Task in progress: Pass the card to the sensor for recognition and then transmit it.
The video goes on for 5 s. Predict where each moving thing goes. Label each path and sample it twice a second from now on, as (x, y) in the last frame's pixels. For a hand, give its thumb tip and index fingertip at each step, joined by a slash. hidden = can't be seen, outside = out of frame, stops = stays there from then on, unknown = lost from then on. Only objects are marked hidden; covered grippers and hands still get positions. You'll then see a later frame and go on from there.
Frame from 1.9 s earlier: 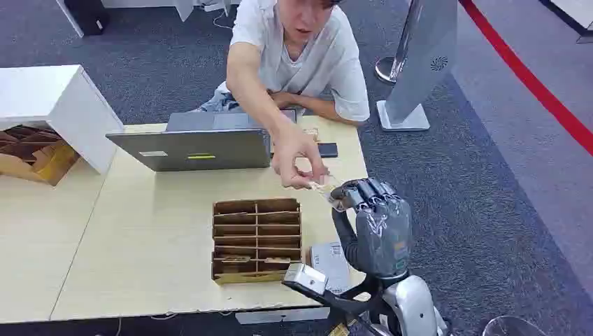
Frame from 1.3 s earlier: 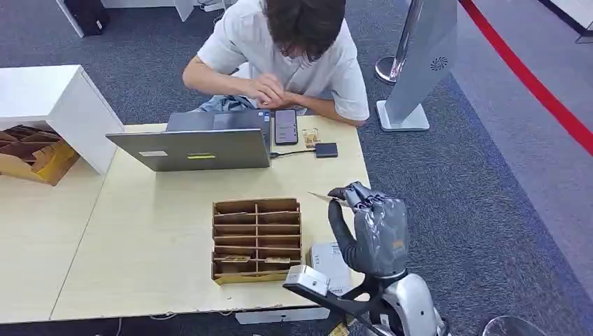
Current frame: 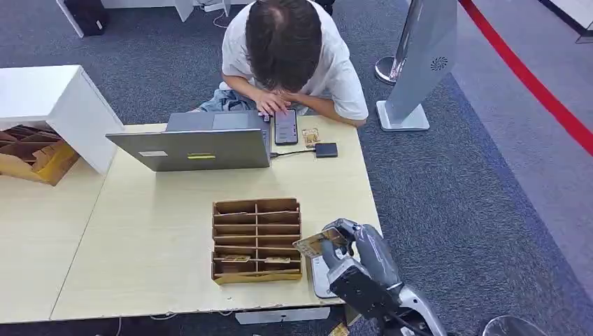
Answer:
gold printed card: (318, 242) (317, 251) (317, 258) (318, 261) (320, 262) (322, 264) (323, 267) (325, 269) (327, 271) (329, 269) (334, 267)
grey robot hand: (326, 243)/(325, 231) (325, 250)/(325, 239) (326, 256)/(325, 245) (328, 259)/(327, 247) (330, 260)/(330, 248) (332, 262)/(332, 250) (333, 264)/(334, 252) (335, 266)/(336, 254) (337, 267)/(338, 256) (339, 266)/(340, 255) (342, 264)/(345, 254)

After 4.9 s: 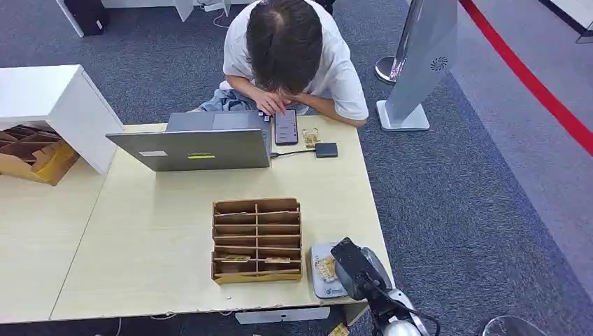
gold printed card: (334, 266) (336, 269) (337, 267) (337, 267) (339, 267) (340, 266) (342, 264) (344, 256) (340, 242) (336, 228) (334, 211)
grey robot hand: (342, 264)/(345, 253) (345, 265)/(347, 255) (346, 264)/(348, 253) (346, 264)/(348, 252) (347, 263)/(350, 251) (349, 261)/(352, 250) (350, 259)/(355, 247) (350, 251)/(355, 239) (346, 240)/(349, 229) (342, 229)/(343, 218) (340, 213)/(342, 202)
human hand on the left: (278, 101)/(285, 113) (282, 103)/(291, 117) (277, 101)/(284, 113) (281, 102)/(289, 114) (276, 102)/(282, 113) (273, 101)/(279, 112) (280, 102)/(288, 115) (278, 100)/(285, 111) (270, 96)/(274, 106) (262, 93)/(262, 101) (293, 137)/(286, 150)

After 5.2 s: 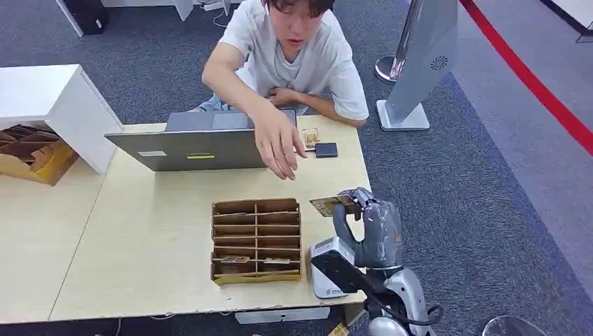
gold printed card: (333, 204) (324, 201) (308, 204) hidden hidden hidden hidden hidden hidden hidden hidden
grey robot hand: (339, 207)/(341, 195) (329, 203)/(327, 193) (309, 206)/(307, 195) (314, 225)/(322, 185) (318, 243)/(338, 175) (322, 262)/(353, 165) (305, 271)/(339, 177) (289, 281)/(324, 190) (281, 284)/(305, 202) (276, 285)/(284, 214) (271, 287)/(263, 226)
human hand on the left: (305, 155)/(296, 169) (312, 181)/(301, 200) (283, 193)/(286, 205) (276, 159)/(277, 170) (269, 126)/(268, 135) (262, 92)/(259, 100) (271, 96)/(272, 106) (279, 100)/(286, 111) stops

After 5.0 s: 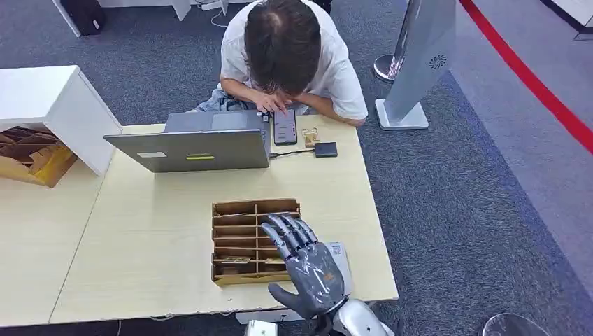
grey robot hand: (271, 287)/(263, 226) (276, 290)/(265, 231) (278, 292)/(264, 234) (277, 292)/(262, 235) (276, 292)/(261, 238) (277, 290)/(264, 238) (278, 284)/(269, 247) (279, 283)/(270, 249) (280, 281)/(272, 256) (281, 278)/(273, 259) (280, 273)/(276, 263)

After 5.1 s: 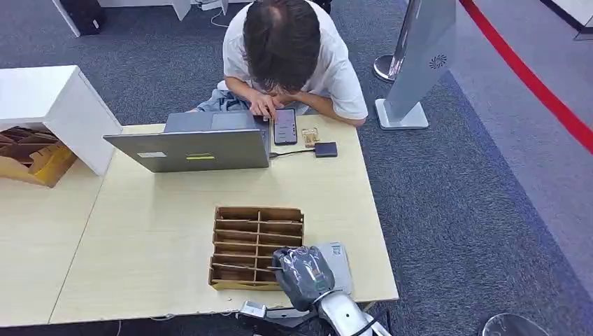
gold printed card: (279, 268) (274, 264) (274, 259) (279, 254) (285, 246) (290, 226) (296, 202) (302, 178) (303, 172) (304, 171) hidden
grey robot hand: (280, 272)/(276, 264) (280, 266)/(277, 257) (285, 255)/(280, 247) (292, 243)/(284, 237) (299, 229)/(289, 225) (305, 210)/(296, 204) (308, 192)/(300, 185) (311, 173)/(305, 166) (312, 169)/(307, 161) (313, 167)/(308, 159) (310, 180)/(321, 147)
human hand on the left: (273, 103)/(276, 119) (273, 103)/(275, 119) (270, 102)/(272, 116) (267, 99)/(268, 113) (263, 97)/(262, 108) (255, 92)/(246, 98) (275, 127)/(270, 140) (296, 162)/(293, 181) (301, 167)/(298, 188) (302, 165)/(298, 186) (290, 139)/(286, 156)

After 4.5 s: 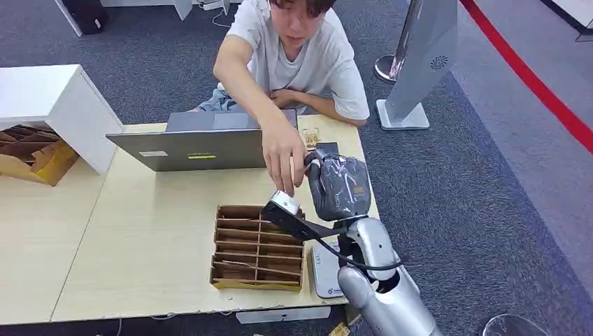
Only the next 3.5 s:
gold printed card: (304, 171) hidden hidden hidden hidden (266, 105) stops
grey robot hand: (313, 167)/(308, 159) (310, 180)/(321, 147) (307, 192)/(335, 136) (311, 209)/(349, 135) (342, 242)/(364, 172) (373, 275)/(380, 209) (386, 288)/(386, 224) (386, 288)/(385, 226)
human hand on the left: (302, 165)/(298, 186) (290, 139)/(286, 156) (279, 113)/(273, 127) (267, 94)/(260, 104) (256, 100)/(246, 109) (245, 105)/(231, 115) (248, 103)/(235, 113) (257, 97)/(247, 108)
human hand on the right: (271, 94)/(270, 104) (270, 93)/(266, 104) (269, 93)/(263, 105) (268, 93)/(261, 105) (264, 96)/(263, 106) (261, 99)/(265, 107) stops

